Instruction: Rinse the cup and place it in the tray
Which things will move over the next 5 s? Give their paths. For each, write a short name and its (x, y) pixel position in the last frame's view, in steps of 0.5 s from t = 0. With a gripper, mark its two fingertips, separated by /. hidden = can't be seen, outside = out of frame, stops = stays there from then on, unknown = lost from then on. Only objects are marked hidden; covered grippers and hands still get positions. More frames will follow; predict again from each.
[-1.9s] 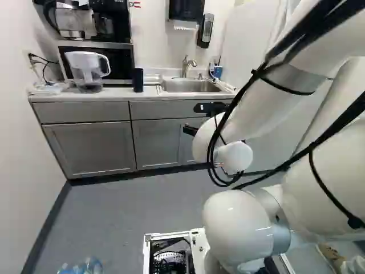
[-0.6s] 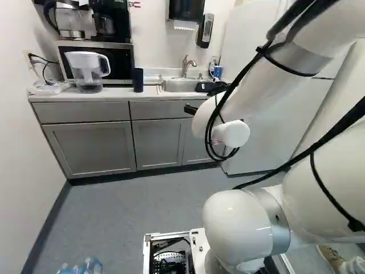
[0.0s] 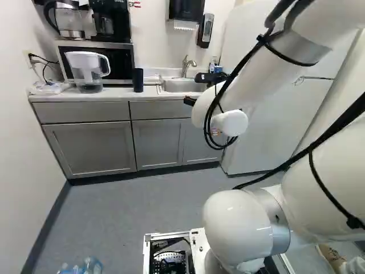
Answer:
black robot gripper: (185, 100)/(216, 100) (185, 94)/(216, 93) (184, 89)/(216, 88) (184, 84)/(215, 84) (184, 81)/(215, 80) (184, 77)/(215, 76) (184, 73)/(215, 72) (184, 68)/(215, 67) (184, 62)/(215, 62) stops

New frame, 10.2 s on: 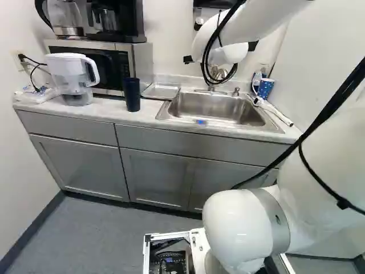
black robot gripper: (184, 59)/(216, 59) (185, 59)/(216, 59) (186, 59)/(217, 59) (187, 59)/(217, 59) (188, 59)/(218, 59) (189, 59)/(218, 59) (190, 59)/(218, 59) (192, 60)/(219, 60) (193, 60)/(219, 60) (198, 60)/(217, 60) (206, 59)/(213, 59)

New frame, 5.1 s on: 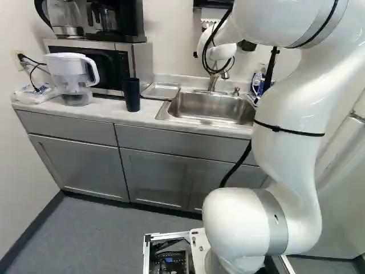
black robot gripper: (208, 59)/(212, 59) (208, 59)/(212, 59) (209, 59)/(212, 59) (205, 59)/(212, 59) (200, 59)/(211, 59) (188, 60)/(217, 60) (187, 67)/(217, 67) (187, 76)/(218, 76) (188, 81)/(219, 81) (189, 84)/(220, 84) (191, 86)/(222, 86)

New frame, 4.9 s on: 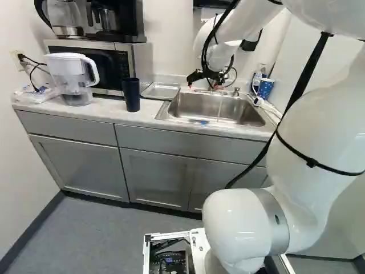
black robot gripper: (190, 86)/(221, 86) (194, 87)/(225, 87) (198, 88)/(230, 88) (203, 89)/(234, 89) (205, 90)/(236, 90) (204, 90)/(235, 90) (198, 90)/(230, 90) (189, 91)/(222, 91) (180, 92)/(213, 92) (171, 92)/(204, 92) (160, 92)/(194, 92)

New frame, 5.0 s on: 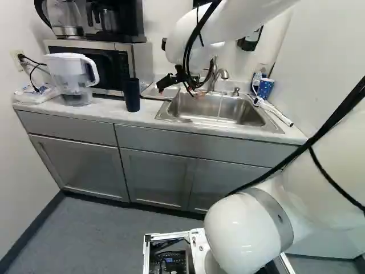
black robot gripper: (160, 92)/(194, 92) (150, 93)/(184, 93) (140, 94)/(173, 94) (128, 94)/(161, 94) (120, 94)/(153, 93) (120, 96)/(153, 95) (119, 97)/(152, 96) (116, 95)/(149, 95) (115, 94)/(148, 94) stops

